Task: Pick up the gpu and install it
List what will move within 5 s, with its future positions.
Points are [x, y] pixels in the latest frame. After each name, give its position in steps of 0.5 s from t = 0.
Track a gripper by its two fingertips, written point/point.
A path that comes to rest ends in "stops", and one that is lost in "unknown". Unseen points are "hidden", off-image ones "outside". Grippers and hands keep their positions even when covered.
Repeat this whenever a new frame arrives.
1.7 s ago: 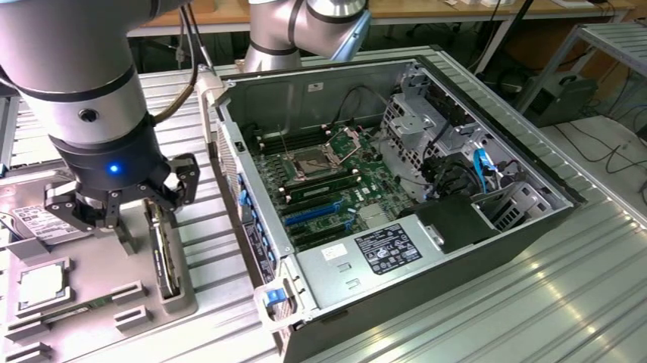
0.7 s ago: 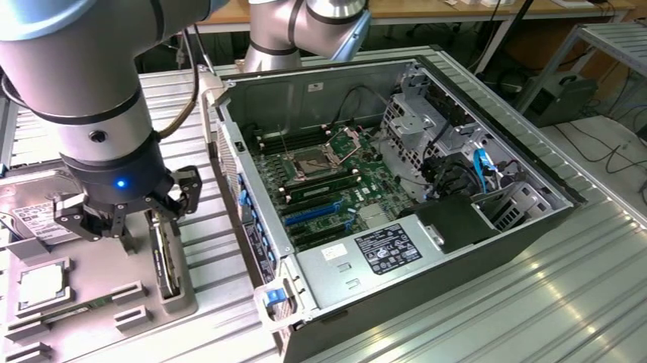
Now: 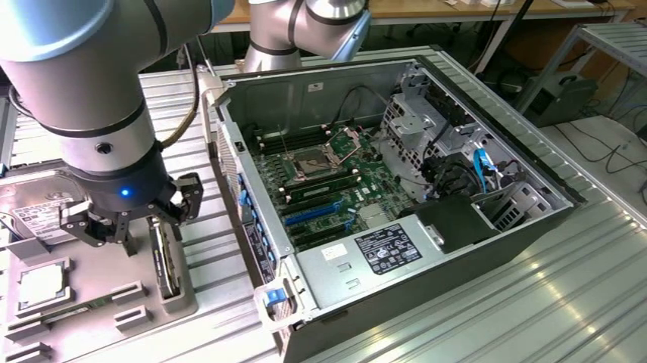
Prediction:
gripper: [177, 236]/[136, 249] [178, 239]/[137, 252] [179, 242]/[139, 255] [180, 244]/[141, 257] [181, 246]/[143, 259] [181, 247]/[143, 259] [178, 248]/[147, 259] [175, 250]/[152, 257] stops

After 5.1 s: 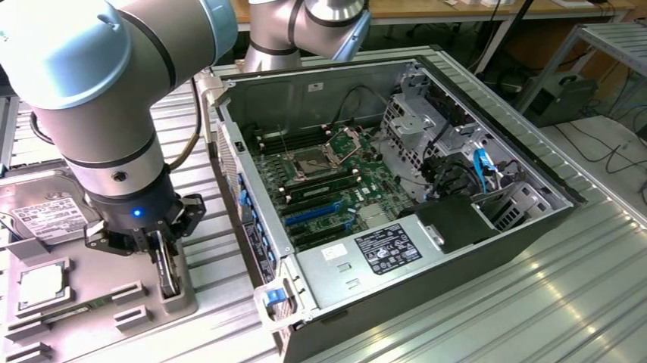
gripper: [171, 252]/[157, 256] [171, 251]/[157, 256] [169, 248]/[155, 253] [168, 245]/[153, 250] [168, 244]/[153, 249] [167, 243]/[152, 248] stops

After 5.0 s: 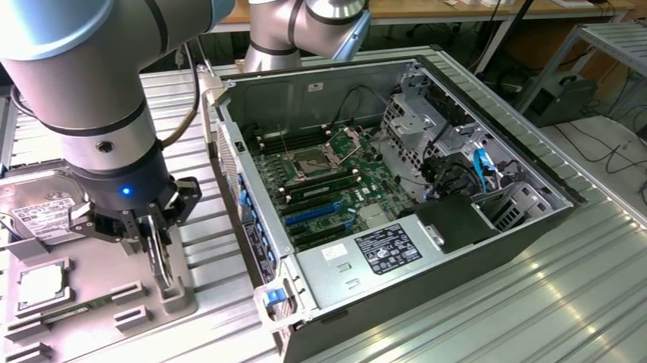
graphics card: [158, 246] [158, 245] [157, 245] [157, 244] [157, 243] [156, 242] [155, 242] [155, 241] [154, 240] [151, 235] [147, 230]
gripper: [165, 239]/[150, 244] [165, 238]/[150, 243] [165, 237]/[149, 242] [164, 236]/[149, 241] [164, 235]/[148, 240] [164, 235]/[148, 240] [164, 235]/[148, 240] [163, 233]/[147, 238] [162, 233]/[146, 238] [158, 223]/[141, 228] [157, 221]/[140, 226]

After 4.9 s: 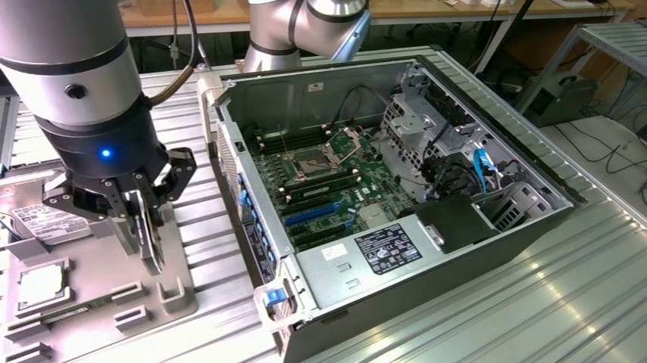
graphics card: [148, 230] [147, 229] [146, 227] [145, 225] [144, 223] [143, 221] [141, 219] [140, 218] stops
gripper: [157, 221]/[140, 226] [156, 220]/[139, 225] [156, 218]/[138, 223] [155, 216]/[137, 221] [154, 214]/[136, 219] [153, 212]/[135, 217] [152, 210]/[134, 215] [152, 209]/[134, 214] stops

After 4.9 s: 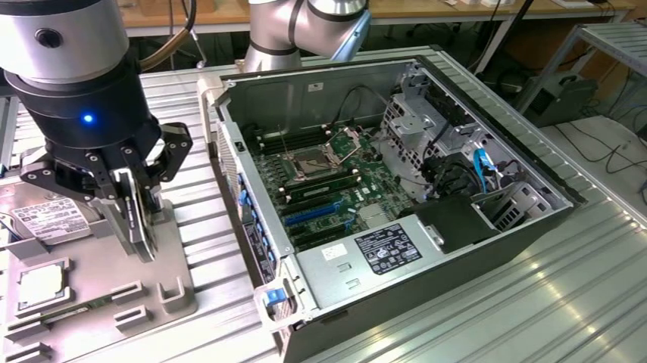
graphics card: [139, 214] [138, 212] [137, 211] [136, 209] [135, 208] [134, 207] [134, 206] [133, 204] [132, 202] stops
gripper: [150, 205]/[131, 211] [149, 205]/[131, 210] [149, 204]/[130, 209] [148, 201]/[129, 206] [147, 199]/[128, 205] [147, 199]/[127, 204] [146, 198]/[127, 203] [146, 197]/[126, 202] [145, 194]/[125, 200] stops

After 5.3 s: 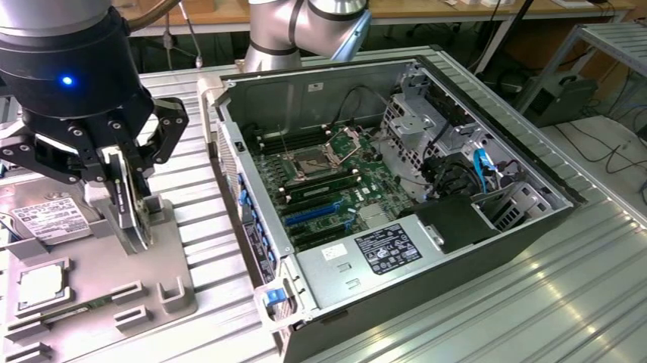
graphics card: [129, 198] [129, 197] [127, 194] [126, 190] [125, 186] [123, 184] [120, 176] [119, 173] [119, 173] [123, 172] [127, 170]
gripper: [143, 191]/[123, 196] [142, 191]/[122, 196] [141, 189]/[121, 194] [139, 184]/[118, 190] [138, 180]/[116, 186] [135, 175]/[113, 180] [133, 170]/[110, 175] [132, 168]/[110, 174] [133, 168]/[111, 173] [136, 168]/[113, 173] [139, 167]/[117, 172]

